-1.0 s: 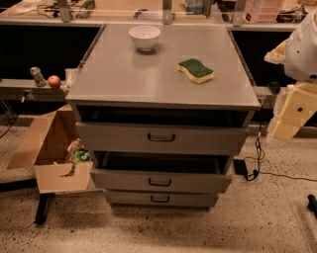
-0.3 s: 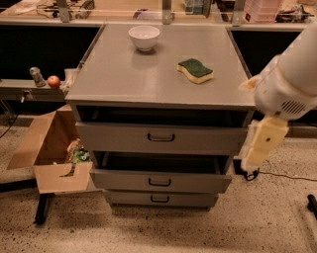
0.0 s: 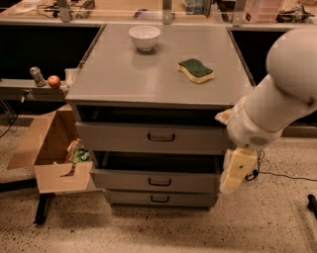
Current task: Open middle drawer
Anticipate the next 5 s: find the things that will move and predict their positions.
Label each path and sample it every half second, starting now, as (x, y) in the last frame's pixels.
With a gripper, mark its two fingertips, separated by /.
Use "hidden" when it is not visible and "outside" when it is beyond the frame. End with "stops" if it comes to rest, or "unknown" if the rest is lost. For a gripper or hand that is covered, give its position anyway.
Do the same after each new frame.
gray drawer with black handle: (160, 175) (160, 175) (160, 175) (160, 175) (160, 175) (160, 175) (160, 175) (160, 175) (160, 175) (160, 179) (160, 181)
robot gripper: (216, 117)/(225, 191) (199, 147)/(207, 213) (199, 150)/(205, 214) (195, 165)/(203, 224) (189, 175)/(198, 228) (188, 174)/(197, 226) (185, 170)/(195, 219) (182, 168)/(192, 213) (180, 170)/(186, 206) (180, 177)/(184, 197) (181, 182)/(184, 200)

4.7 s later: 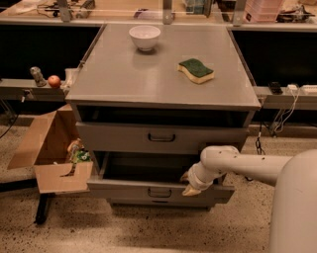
gray drawer with black handle: (160, 180) (160, 182) (160, 184) (160, 184) (160, 184) (160, 186) (160, 190) (160, 194) stops
robot gripper: (180, 180)/(183, 194) (181, 182)/(184, 203) (181, 188)/(190, 220) (181, 181)/(192, 224) (182, 184)/(192, 228) (183, 191)/(191, 228) (185, 200)/(188, 220) (185, 208)/(187, 221) (186, 212)/(188, 226) (186, 213)/(188, 228) (186, 213)/(190, 233)

